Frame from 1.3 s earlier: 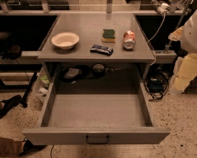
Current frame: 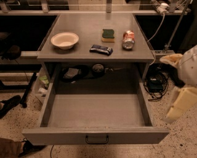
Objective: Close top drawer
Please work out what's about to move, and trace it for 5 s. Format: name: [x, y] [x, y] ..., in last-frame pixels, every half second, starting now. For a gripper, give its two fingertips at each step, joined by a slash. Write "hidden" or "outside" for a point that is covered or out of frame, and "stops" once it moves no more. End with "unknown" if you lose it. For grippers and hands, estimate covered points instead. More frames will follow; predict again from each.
gray top drawer: [97, 106] [97, 106] [97, 106] [97, 106] [97, 106] [97, 105] [97, 102] [97, 99] [97, 92] [97, 88] [97, 85]
robot gripper: [160, 60]/[166, 121] [151, 80]/[156, 143] [141, 104]/[143, 151] [131, 127]/[131, 150] [124, 141]/[125, 145] [120, 138]/[120, 142] [119, 131]/[119, 135] [119, 124]/[119, 136] [121, 107]/[123, 145] [119, 100]/[119, 137] [116, 92]/[115, 129]

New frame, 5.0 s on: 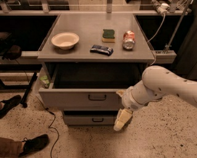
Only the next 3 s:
gray top drawer: [97, 85] [97, 84] [97, 83] [97, 81] [97, 79] [97, 78] [97, 76]
robot gripper: [116, 92]/[115, 129] [118, 94]/[117, 116] [119, 95]/[119, 102] [119, 92]/[120, 95] [119, 88]/[119, 91] [121, 84]/[119, 96] [123, 79]/[119, 102]

